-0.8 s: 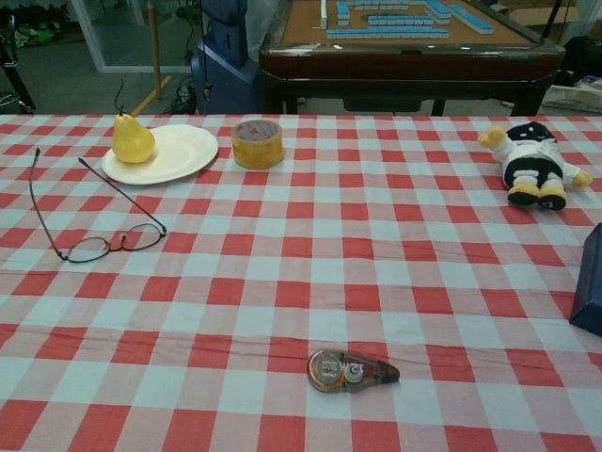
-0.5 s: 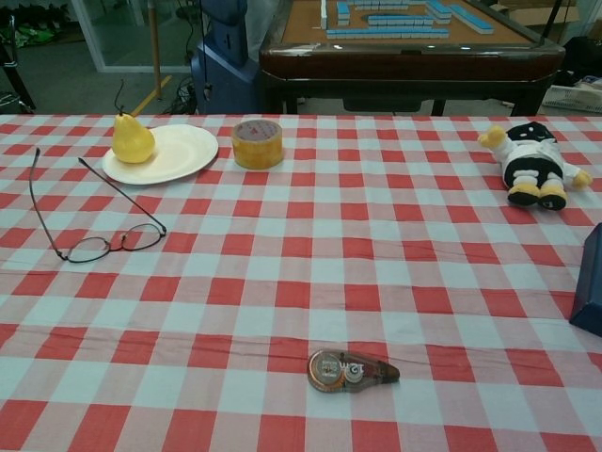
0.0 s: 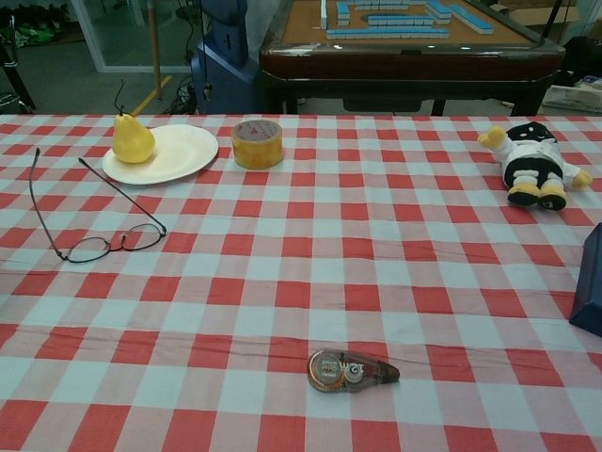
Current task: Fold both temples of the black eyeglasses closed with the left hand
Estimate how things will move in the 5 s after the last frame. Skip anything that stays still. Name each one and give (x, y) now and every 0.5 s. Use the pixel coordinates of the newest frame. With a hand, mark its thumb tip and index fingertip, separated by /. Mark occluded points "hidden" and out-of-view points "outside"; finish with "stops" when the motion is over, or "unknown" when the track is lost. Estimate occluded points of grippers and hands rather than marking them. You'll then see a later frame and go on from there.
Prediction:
black eyeglasses: (96, 218) (96, 218) (96, 218) (96, 218) (95, 225) (96, 231) (97, 233) (98, 233) (99, 232) (106, 232) (126, 237)
left robot hand: outside (71, 209)/(125, 129) (98, 231)/(144, 159) (124, 252)/(164, 189) (92, 272)/(134, 212) (78, 288)/(122, 229) (57, 283)/(104, 221) (26, 273)/(69, 206) (3, 278)/(24, 212) (26, 257)/(63, 191) (76, 273)/(111, 205)

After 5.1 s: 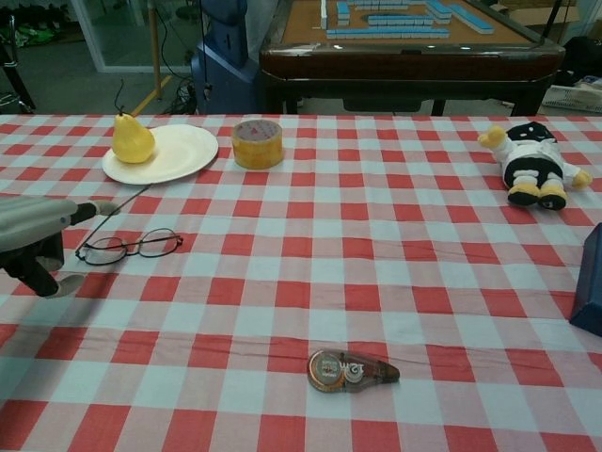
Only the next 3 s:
left robot hand: (84, 278)/(119, 211) (90, 282)/(127, 218) (92, 292)/(131, 224) (98, 304)/(134, 236) (93, 293)/(129, 226) (13, 173)/(30, 94) outside

